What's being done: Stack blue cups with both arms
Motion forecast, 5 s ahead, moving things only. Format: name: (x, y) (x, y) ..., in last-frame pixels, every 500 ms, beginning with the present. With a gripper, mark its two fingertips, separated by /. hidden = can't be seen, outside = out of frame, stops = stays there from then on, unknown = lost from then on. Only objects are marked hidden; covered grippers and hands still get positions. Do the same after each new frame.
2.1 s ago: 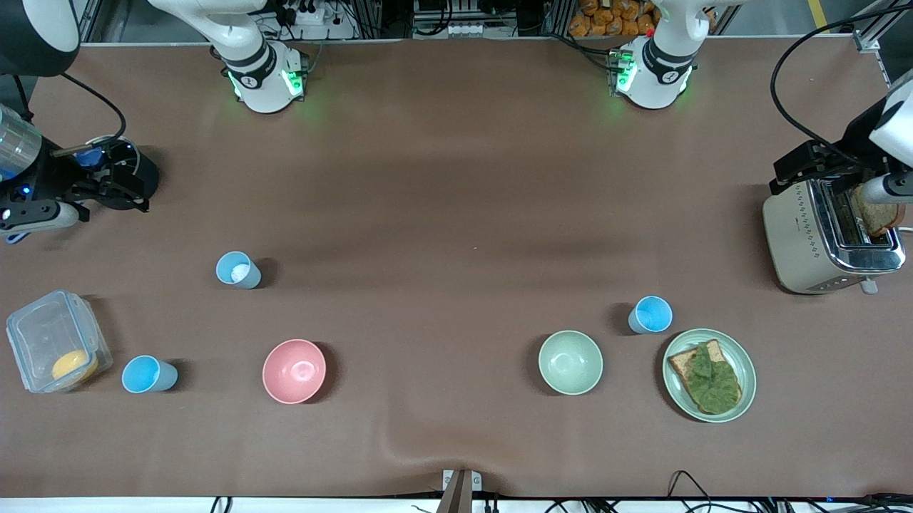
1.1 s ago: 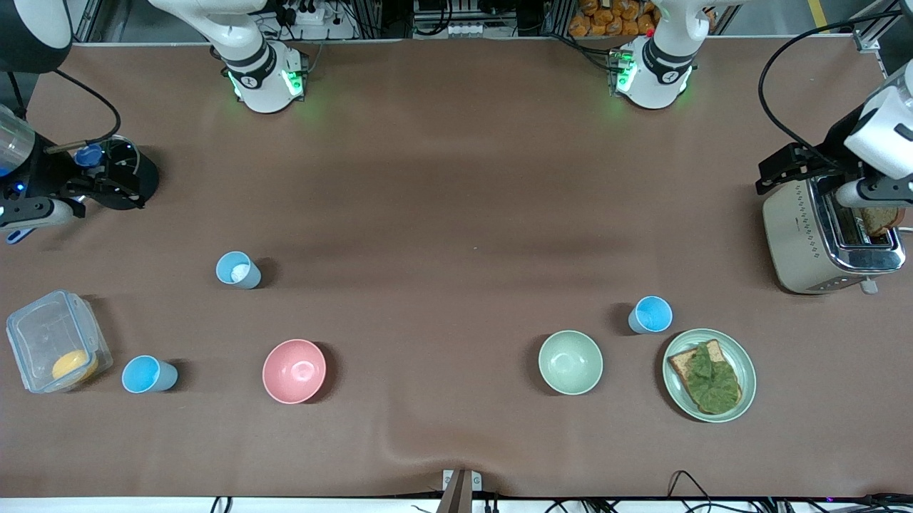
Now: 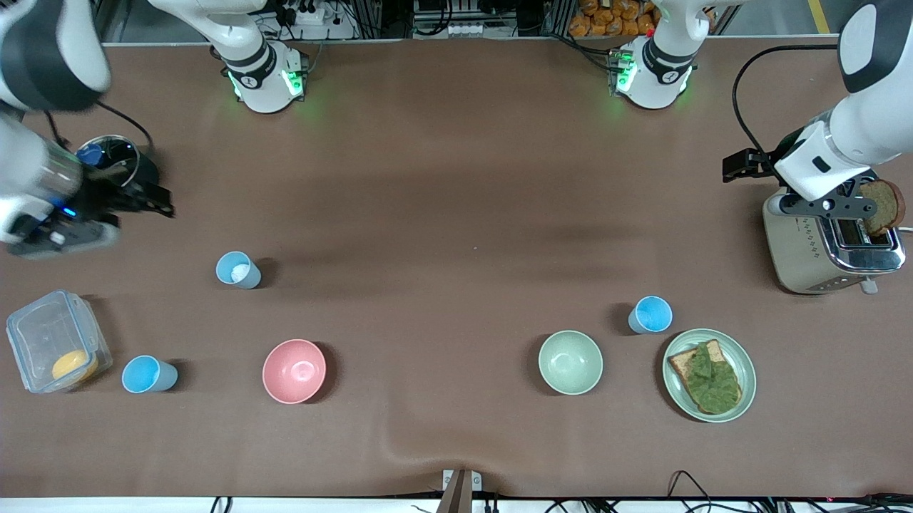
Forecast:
pale blue cup: (238, 269) (238, 269) (238, 269) (239, 270) (244, 271) (247, 272) hidden hidden hidden hidden (451, 225)
robot's left gripper: (725, 179)/(777, 181) (716, 184)/(763, 193) (745, 211)/(795, 223) (748, 262)/(793, 271) (717, 286)/(760, 291) (692, 304)/(733, 308) (659, 320)/(696, 316) (676, 331)/(710, 319) (664, 323)/(698, 308) (654, 311)/(691, 300) (647, 315)/(680, 306)
robot's right gripper: (122, 223)/(172, 213) (185, 273)/(227, 263) (215, 262)/(253, 254) (235, 264)/(271, 257) (252, 263)/(262, 261) (253, 269)/(255, 268) (344, 240)/(345, 240) (421, 214)/(423, 214) (452, 214)/(454, 214) (454, 220)/(462, 220) (408, 227)/(447, 229)

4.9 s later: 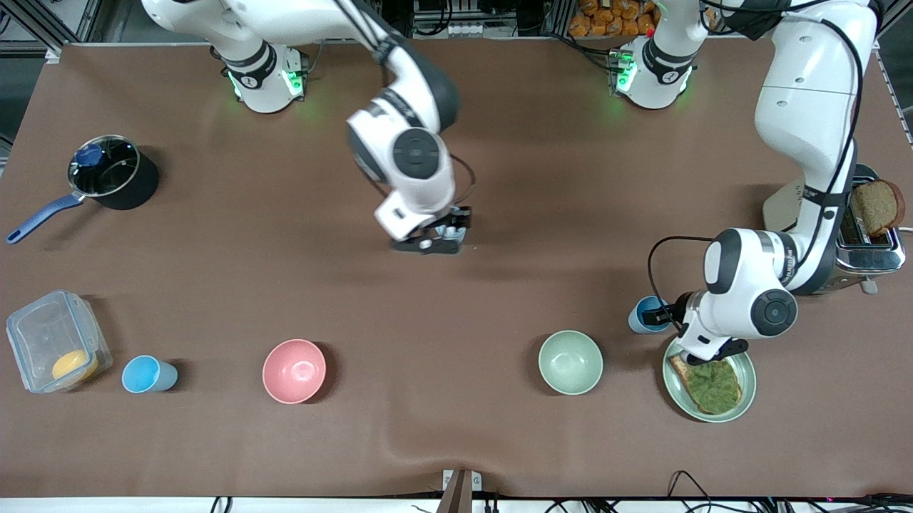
bright blue cup: (651, 315) (651, 315) (654, 318) (660, 324) (583, 288) (474, 222) (456, 213) (450, 215) stops
robot's left gripper: (648, 315)/(682, 305) (652, 316)/(662, 313) (657, 317)/(659, 316) (669, 325)/(671, 324) (591, 290)/(593, 289) (482, 221)/(485, 220) (461, 203)/(463, 202) (465, 210)/(467, 209) (451, 216)/(474, 211) (463, 244)/(502, 232) (582, 275)/(627, 261)
robot's right gripper: (418, 225)/(454, 227) (260, 250)/(308, 251) (119, 259)/(168, 250) (51, 208)/(108, 203) (56, 205)/(113, 199) stops

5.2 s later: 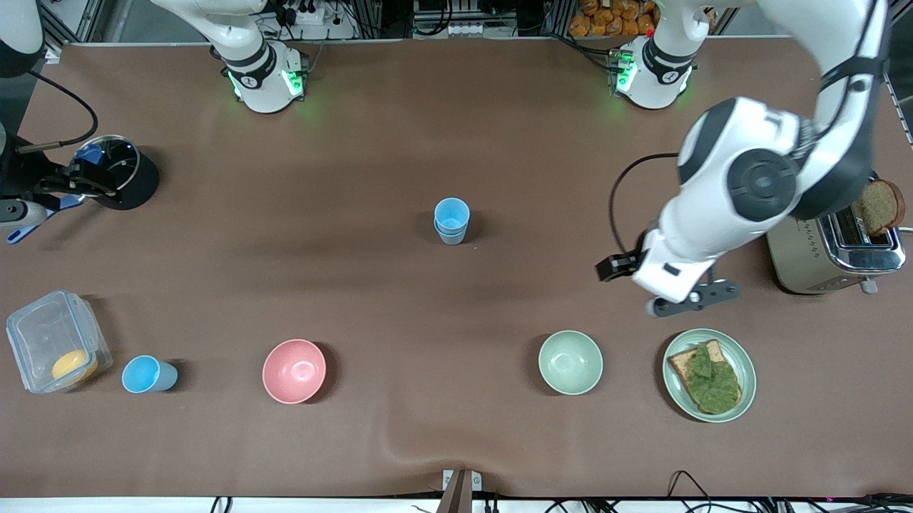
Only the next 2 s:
robot's left gripper: (608, 276)/(655, 264) (687, 256)/(741, 249) (768, 210)/(824, 201) (783, 204)/(839, 194) (790, 199)/(846, 195)

